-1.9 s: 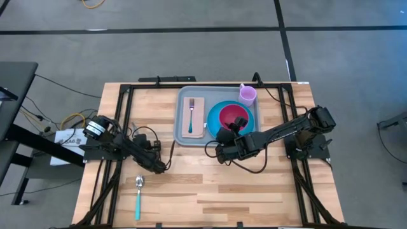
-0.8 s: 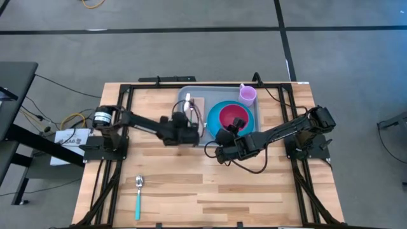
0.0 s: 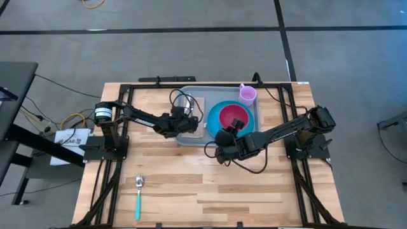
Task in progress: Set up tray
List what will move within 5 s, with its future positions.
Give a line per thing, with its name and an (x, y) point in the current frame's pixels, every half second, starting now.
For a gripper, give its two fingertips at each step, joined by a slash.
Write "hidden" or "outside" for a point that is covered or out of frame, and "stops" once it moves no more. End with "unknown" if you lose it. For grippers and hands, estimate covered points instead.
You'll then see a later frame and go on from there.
robot's left gripper: (185, 114)/(186, 114) (185, 114)/(185, 114) (185, 115)/(187, 115) (186, 115)/(189, 115) (183, 113)/(186, 114) (169, 117)/(171, 119) (155, 152)/(157, 155) (145, 181)/(148, 183) (140, 198)/(143, 199) (139, 192)/(142, 193) (138, 192)/(141, 192)
robot's right gripper: (220, 134)/(222, 129) (219, 134)/(222, 129) (219, 134)/(222, 129) (219, 134)/(222, 129) (219, 134)/(222, 129) (219, 134)/(222, 129) (219, 135)/(222, 130) (219, 134)/(221, 129) (215, 133)/(217, 128) (214, 138)/(216, 132) (215, 147)/(216, 142)

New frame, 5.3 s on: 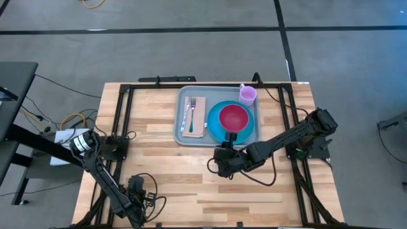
robot's left gripper: (136, 192)/(139, 192) (141, 192)/(143, 193) (167, 167)/(168, 168) (197, 129)/(198, 129) (201, 106)/(201, 106) (202, 108)/(203, 109) (201, 109)/(203, 110) (201, 105)/(202, 106) (190, 91)/(192, 94) (169, 88)/(170, 91) (153, 116)/(155, 118)
robot's right gripper: (215, 152)/(216, 146) (215, 152)/(216, 146) (215, 152)/(216, 146) (216, 152)/(217, 146) (217, 151)/(217, 145) (216, 146)/(217, 141) (216, 146)/(217, 141) (218, 146)/(219, 141) (222, 134)/(223, 128) (241, 132)/(244, 127) (243, 143)/(245, 138)

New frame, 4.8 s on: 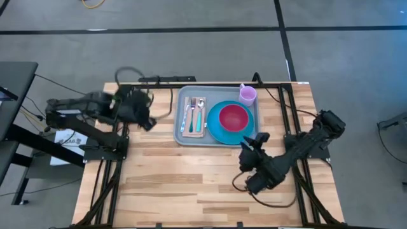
robot's left gripper: (150, 101)/(151, 104) (165, 131)/(166, 133) (165, 128)/(166, 130) (168, 126)/(169, 128) (155, 121)/(156, 123) (163, 131)/(164, 133) (162, 130)/(163, 132) (156, 126)/(156, 128) (157, 129)/(157, 131) stops
robot's right gripper: (241, 141)/(244, 136) (252, 139)/(254, 133) (263, 150)/(263, 144) (252, 159)/(252, 153) (255, 152)/(254, 146) (257, 150)/(256, 144) (255, 149)/(254, 143) (258, 152)/(257, 146) stops

